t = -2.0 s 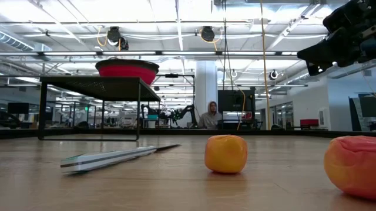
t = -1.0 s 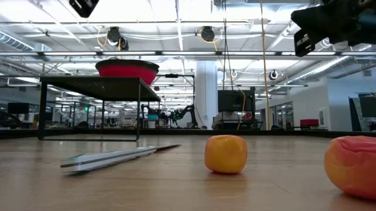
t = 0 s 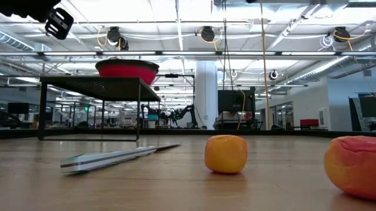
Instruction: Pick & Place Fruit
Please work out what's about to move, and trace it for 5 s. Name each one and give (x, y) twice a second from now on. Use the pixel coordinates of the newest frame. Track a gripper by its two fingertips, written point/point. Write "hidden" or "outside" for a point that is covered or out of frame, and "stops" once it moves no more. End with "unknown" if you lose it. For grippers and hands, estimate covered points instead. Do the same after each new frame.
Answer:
red-orange toy pear: (360, 166) (360, 166) (360, 166) (360, 166) (360, 166) (361, 166) (368, 164) (374, 162) (337, 104) (282, 27) (275, 53)
robot's right gripper: outside outside (223, 19)/(221, 20) (221, 25)/(203, 33) outside outside/(312, 75) outside/(332, 149) outside/(333, 158) outside/(349, 121) outside (232, 24)/(221, 31)

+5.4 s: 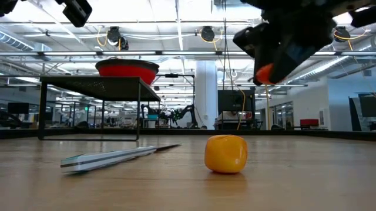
red-orange toy pear: (270, 74) (223, 34) hidden hidden hidden hidden hidden hidden hidden hidden (177, 2)
robot's right gripper: (269, 75)/(257, 77) (212, 27)/(210, 30) outside outside outside outside outside outside outside outside (213, 3)/(208, 24)

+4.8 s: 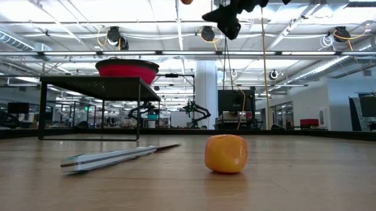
red-orange toy pear: (187, 0) (163, 4) (148, 16) (139, 26) (138, 38) (137, 50) (137, 58) hidden hidden hidden hidden
robot's left gripper: outside outside (146, 12)/(146, 12) (138, 19)/(138, 19) (137, 28)/(137, 28) (140, 43)/(140, 43) (137, 52)/(137, 52) (143, 58)/(143, 58) (144, 66)/(144, 66) (143, 66)/(144, 66) (140, 63)/(145, 62)
robot's right gripper: outside/(203, 14) (216, 17)/(211, 30) (213, 25)/(213, 26) (223, 5)/(223, 5) outside (251, 4)/(251, 4) (268, 22)/(268, 22) (279, 37)/(279, 37) stops

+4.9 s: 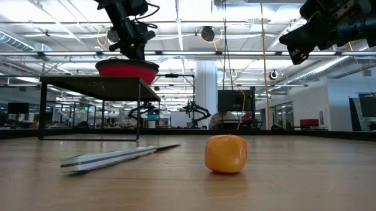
robot's left gripper: (141, 65)/(145, 65) (139, 30)/(144, 24) outside outside outside outside outside outside (64, 2)/(64, 2) (62, 6)/(61, 5) (58, 3)/(58, 3)
robot's right gripper: (280, 39)/(280, 39) (280, 39)/(280, 39) (280, 39)/(280, 39) (280, 39)/(280, 39) (280, 39)/(280, 39) (277, 31)/(276, 31) (259, 20)/(259, 20) (240, 0)/(240, 0) outside outside outside

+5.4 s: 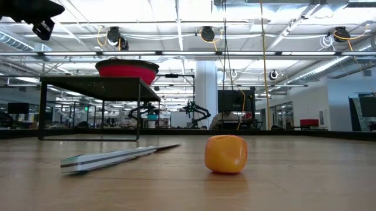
robot's left gripper: (63, 9)/(62, 8) (66, 14)/(65, 14) (67, 10)/(67, 9) (73, 16)/(73, 16) (73, 16)/(73, 15) (70, 13)/(69, 12) (64, 8)/(63, 7) stops
robot's right gripper: outside outside outside outside (183, 27)/(183, 27) outside/(213, 6) outside/(181, 21) (225, 34)/(178, 64) (250, 89)/(196, 105) (258, 101)/(198, 107) (257, 132)/(200, 128)

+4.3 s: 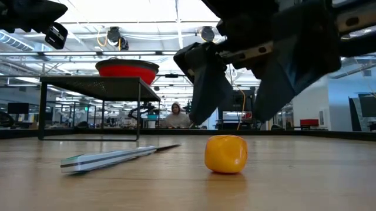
yellow-orange toy pear: (226, 154) (226, 154) (226, 154) (205, 151) (211, 152) (216, 151) (203, 109) (185, 56) (167, 2) hidden (156, 1)
robot's left gripper: (64, 8)/(64, 8) (64, 8)/(64, 8) (65, 9)/(64, 8) (65, 9)/(64, 8) (66, 9)/(64, 8) (65, 9)/(64, 8) (65, 9)/(65, 8) (66, 9)/(64, 7) (66, 7)/(64, 5) outside outside
robot's right gripper: (256, 98)/(198, 107) (268, 129)/(206, 128) (257, 137)/(198, 130) (233, 159)/(177, 145) (228, 158)/(182, 147) (221, 156)/(189, 149) (211, 150)/(185, 144) (173, 57)/(163, 62) outside/(155, 2) outside outside

